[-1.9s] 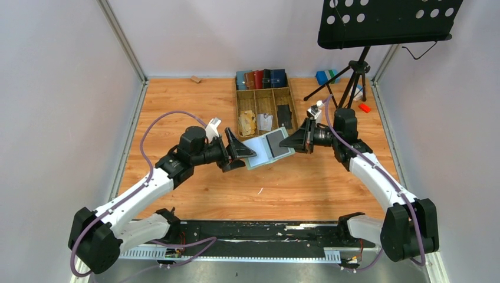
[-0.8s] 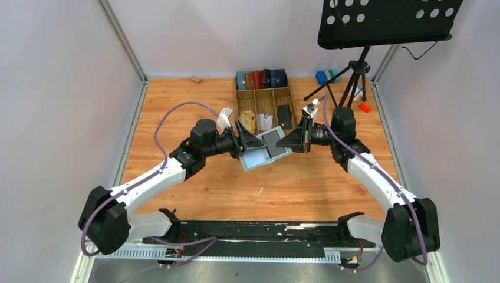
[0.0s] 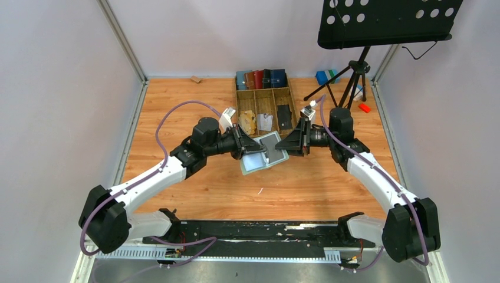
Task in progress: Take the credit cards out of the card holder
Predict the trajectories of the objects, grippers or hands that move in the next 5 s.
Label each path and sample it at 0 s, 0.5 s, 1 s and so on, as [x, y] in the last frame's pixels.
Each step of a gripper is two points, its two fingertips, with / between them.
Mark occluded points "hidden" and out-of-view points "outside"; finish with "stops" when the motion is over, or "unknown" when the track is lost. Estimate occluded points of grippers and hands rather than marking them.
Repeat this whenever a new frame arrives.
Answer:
light blue card holder: [263, 152] [263, 152] [263, 153] [263, 150] [263, 147] [264, 144] [265, 141] [264, 139] [263, 139] [263, 144] [263, 145]
black credit card: [272, 148] [272, 147] [272, 148] [272, 145] [273, 142] [274, 139] [275, 136] [275, 135] [274, 134] [273, 139] [273, 140]
robot's left gripper: [264, 149]/[265, 148] [263, 149]/[264, 147] [250, 156]/[254, 152] [238, 151]/[248, 145] [242, 147]/[249, 141] [265, 146]/[270, 141] [268, 142]/[269, 141] stops
robot's right gripper: [276, 146]/[277, 149] [280, 146]/[280, 146] [281, 145]/[281, 145] [282, 144]/[282, 144] [282, 143]/[282, 143] [281, 137]/[281, 137] [282, 136]/[282, 136] [282, 136]/[282, 136] [282, 135]/[282, 135] [280, 138]/[280, 138] [280, 140]/[280, 140]

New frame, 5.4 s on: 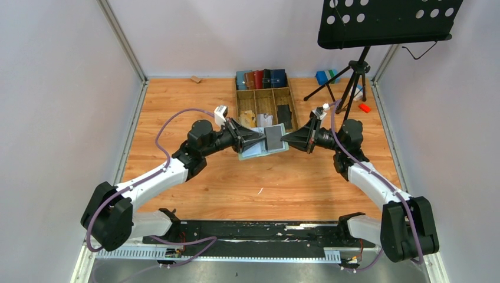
light blue card holder: [263, 141] [262, 142] [261, 144] [260, 146] [260, 146] [260, 146] [260, 146] [261, 147] [263, 146] [273, 145] [282, 161]
black credit card: [273, 138] [273, 138] [271, 140] [267, 142] [268, 142] [269, 142] [269, 143] [269, 143] [267, 142] [257, 140] [264, 132]
robot's left gripper: [265, 136]/[265, 136] [267, 134]/[268, 134] [265, 137]/[265, 137] [260, 139]/[260, 139] [263, 141]/[263, 141] [264, 141]/[265, 140] [264, 141]/[264, 139] [264, 140]/[264, 140] [262, 140]/[262, 140] [252, 140]/[252, 140] [257, 129]/[257, 129]
robot's right gripper: [281, 139]/[281, 139] [280, 140]/[280, 140] [281, 141]/[281, 141] [282, 141]/[282, 141] [278, 143]/[278, 146] [277, 145]/[277, 145] [278, 145]/[278, 145] [279, 145]/[279, 145] [281, 144]/[281, 144] [288, 143]/[288, 143] [294, 163]/[294, 163]

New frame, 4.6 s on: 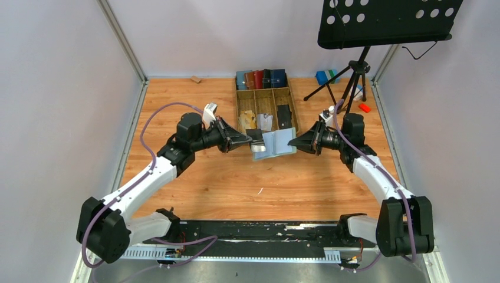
light blue card holder: [274, 145] [283, 162] [292, 170] [292, 170] [291, 170] [288, 168] [275, 160] [262, 154] stops
black credit card: [255, 140] [266, 130] [284, 117] stops
robot's left gripper: [251, 139]/[251, 139] [259, 126]/[259, 126] [282, 114]/[282, 114] [287, 112]/[287, 112] [285, 113]/[288, 111] [278, 110]/[282, 108] [248, 144]/[262, 138] [246, 163]/[254, 155] [255, 151]/[255, 151] [258, 155]/[259, 154] [260, 153]/[260, 152]
robot's right gripper: [289, 143]/[289, 143] [296, 165]/[296, 165] [302, 168]/[302, 168] [302, 169]/[302, 169] [302, 168]/[302, 168] [300, 165]/[300, 165] [289, 153]/[289, 153] [278, 153]/[278, 153] [271, 150]/[271, 150] [268, 154]/[268, 155] [267, 154]/[268, 156]

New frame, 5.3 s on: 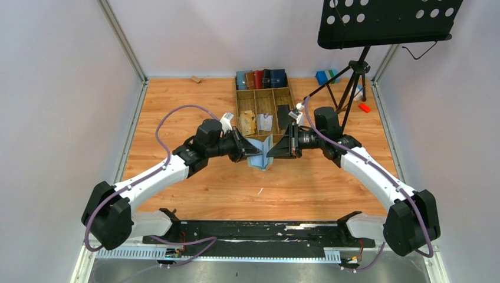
light blue card holder: [260, 153] [261, 153] [263, 150] [266, 148] [275, 147] [276, 147] [276, 148] [274, 149] stops
robot's left gripper: [262, 153]/[262, 152] [263, 151]/[263, 151] [265, 148]/[265, 148] [267, 147]/[267, 147] [269, 146]/[269, 145] [271, 146]/[272, 146] [270, 147]/[270, 147] [267, 149]/[267, 149] [265, 147]/[266, 147] [268, 145]/[268, 145] [274, 144]/[275, 143]
robot's right gripper: [267, 155]/[268, 155] [268, 154]/[270, 156] [269, 153]/[275, 159] [270, 150]/[281, 158] [281, 148]/[288, 154] [278, 150]/[281, 153] [289, 147]/[296, 152] [294, 147]/[301, 152] [292, 150]/[296, 154] [286, 149]/[287, 150] [284, 148]/[285, 148]

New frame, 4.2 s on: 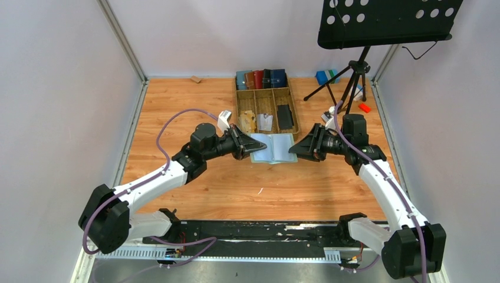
light blue card holder: [273, 148] [272, 149] [271, 150] [270, 151] [272, 154] [272, 152] [273, 151] [276, 151] [279, 152] [280, 158] [273, 152]
robot's left gripper: [266, 146]/[266, 146] [269, 144]/[270, 144] [273, 148]/[279, 141] [266, 154]/[282, 145] [268, 157]/[273, 154] [269, 154]/[272, 151] [271, 150]/[273, 147] [257, 149]/[271, 139] [270, 155]/[283, 145] [263, 159]/[279, 152] [250, 164]/[261, 153]
robot's right gripper: [290, 150]/[293, 153] [284, 148]/[285, 148] [284, 150]/[285, 150] [280, 152]/[280, 153] [281, 151]/[283, 152] [282, 151]/[283, 152] [283, 151]/[283, 151] [288, 148]/[289, 148] [289, 149]/[290, 149] [291, 160]/[292, 160] [285, 147]/[286, 148]

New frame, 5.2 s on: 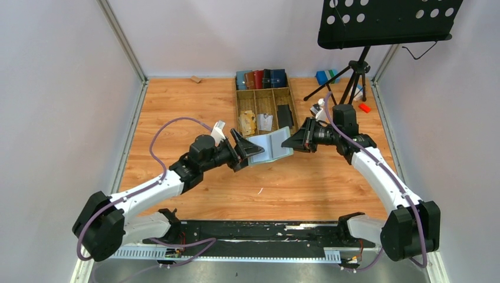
robot's left gripper: [254, 160]/[263, 149] [268, 154]/[275, 144] [271, 150]/[272, 147] [269, 150]/[271, 148] [269, 151]/[270, 149] [272, 152]/[273, 150] [273, 157]/[279, 147] [273, 155]/[283, 145] [273, 155]/[280, 149] [257, 167]/[267, 157] [259, 161]/[266, 150]
robot's right gripper: [283, 144]/[283, 145] [280, 146]/[280, 147] [279, 145]/[281, 149] [285, 147]/[287, 148] [287, 148]/[287, 148] [282, 152]/[282, 152] [279, 154]/[280, 155] [275, 156]/[276, 156] [279, 155]/[280, 155] [287, 151]/[288, 151] [285, 145]/[286, 145]

